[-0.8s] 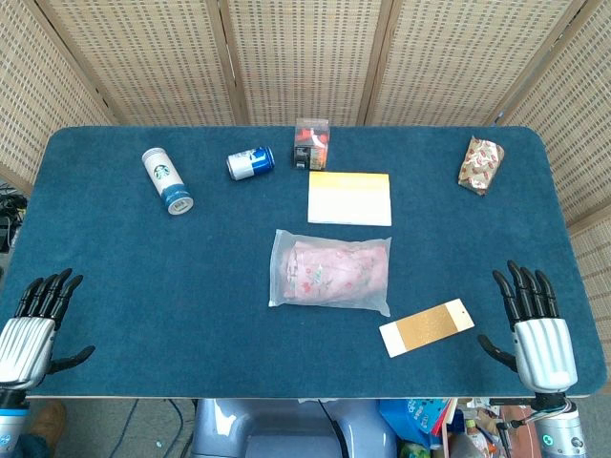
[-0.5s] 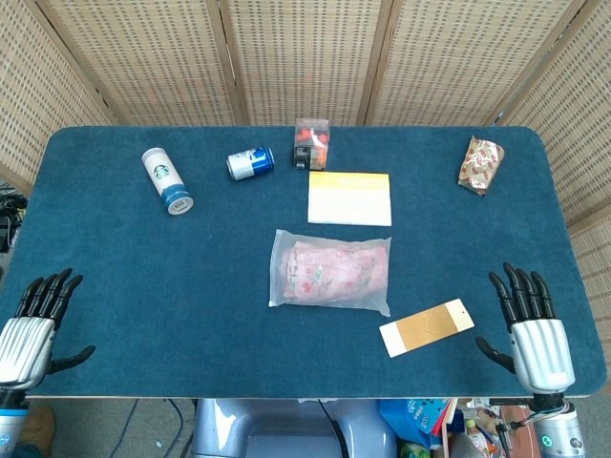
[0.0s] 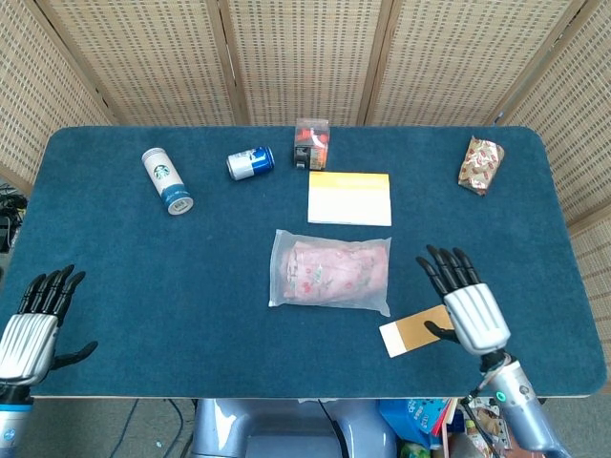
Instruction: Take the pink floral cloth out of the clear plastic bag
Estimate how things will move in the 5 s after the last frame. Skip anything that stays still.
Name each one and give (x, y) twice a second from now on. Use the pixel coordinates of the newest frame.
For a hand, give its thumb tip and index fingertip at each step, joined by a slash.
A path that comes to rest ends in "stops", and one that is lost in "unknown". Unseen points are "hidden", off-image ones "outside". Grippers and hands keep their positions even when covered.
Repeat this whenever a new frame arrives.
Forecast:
clear plastic bag: (330, 272) (330, 272) (330, 272) (330, 268) (312, 269) (298, 263) (290, 259) (285, 260) (287, 261) (292, 266) (293, 266)
pink floral cloth: (334, 272) (334, 272) (334, 272) (335, 269) (315, 270) (299, 264) (290, 260) (285, 261) (288, 262) (294, 267) (295, 266)
left robot hand: (96, 343)/(84, 273) (93, 337)/(78, 267) (93, 334)/(79, 264) (96, 332)/(84, 264) (136, 299)/(135, 251) (183, 273)/(187, 237) (218, 268)/(226, 230) (235, 269)/(247, 230) (244, 269)/(257, 234) (248, 272)/(260, 239) (254, 272)/(262, 242)
right robot hand: (426, 323)/(417, 258) (363, 305)/(346, 242) (333, 304)/(316, 245) (349, 293)/(337, 251) (335, 289)/(319, 251) (322, 281)/(306, 244) (315, 277)/(298, 240) (310, 278)/(293, 240) (311, 278)/(292, 240) (316, 285)/(298, 248) (355, 296)/(341, 245)

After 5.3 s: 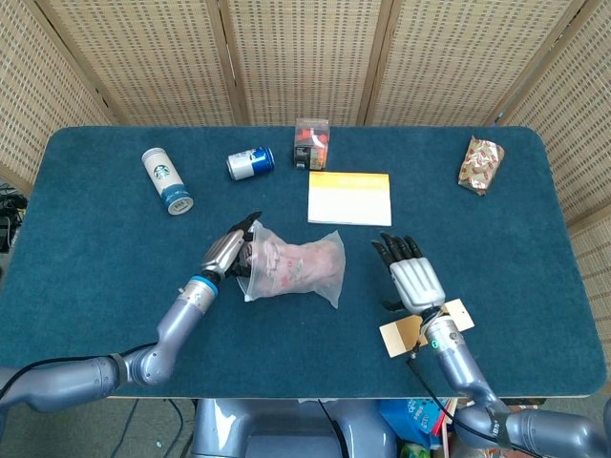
clear plastic bag: (293, 264) (300, 260) (299, 256) (300, 256) (301, 259) (300, 260) (297, 257) (313, 249) (372, 245) (388, 250) (388, 250)
pink floral cloth: (295, 264) (299, 260) (298, 255) (299, 255) (299, 258) (298, 258) (295, 256) (285, 245) (237, 250) (195, 237) (194, 237)
left robot hand: (258, 272)/(263, 243) (267, 266)/(271, 233) (272, 261)/(274, 227) (274, 262)/(276, 229) (273, 266)/(275, 233) (272, 271)/(273, 237) (268, 265)/(268, 233) (248, 247)/(256, 216) (205, 226)/(208, 192) (145, 216)/(142, 182) (130, 222)/(117, 164)
right robot hand: (383, 303)/(372, 241) (391, 323)/(372, 265) (380, 307)/(351, 285) (342, 303)/(323, 303) (334, 293)/(321, 295) (332, 285)/(320, 289) (334, 282)/(324, 281) (365, 277)/(355, 282) (427, 267)/(416, 274) (440, 269)/(429, 275) (442, 271)/(425, 259)

